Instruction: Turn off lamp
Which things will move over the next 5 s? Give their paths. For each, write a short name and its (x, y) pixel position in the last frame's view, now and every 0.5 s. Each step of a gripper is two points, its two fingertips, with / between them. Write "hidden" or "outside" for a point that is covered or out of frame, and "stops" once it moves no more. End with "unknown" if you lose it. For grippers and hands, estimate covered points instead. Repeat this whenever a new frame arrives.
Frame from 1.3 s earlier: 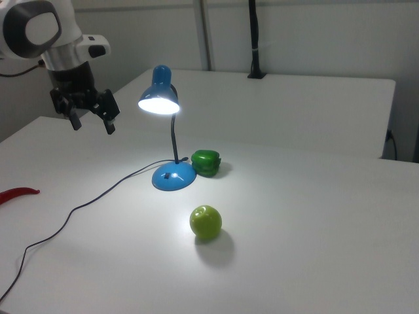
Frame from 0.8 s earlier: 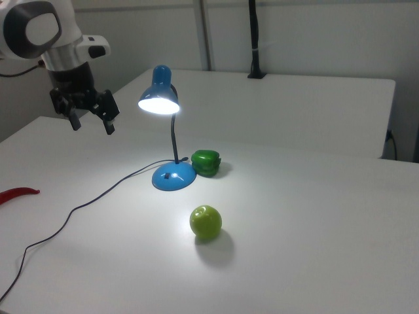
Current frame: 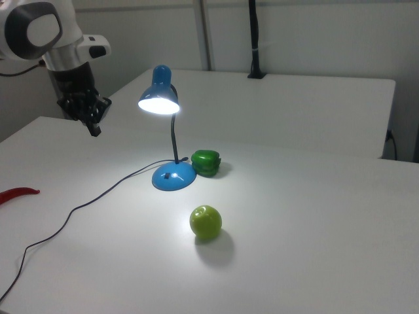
gripper: (99, 134)/(96, 133) (98, 137)/(97, 136) (111, 141)/(111, 141) (126, 146)/(125, 146) (139, 154)/(138, 154) (147, 164)/(147, 164) (152, 169)/(152, 169) (158, 172)/(158, 172) (163, 173)/(163, 173) (165, 175)/(165, 175) (167, 174)/(167, 174)

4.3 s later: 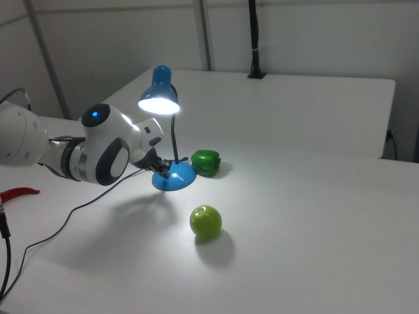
gripper: (165, 174)/(165, 174) (167, 175)/(167, 175) (168, 174)/(167, 174) (168, 176)/(168, 176) (169, 178)/(169, 178) (159, 184)/(158, 184) (144, 180)/(123, 176) (126, 143)/(97, 137) (116, 125)/(87, 118) (123, 121)/(91, 117) (125, 121)/(91, 118)

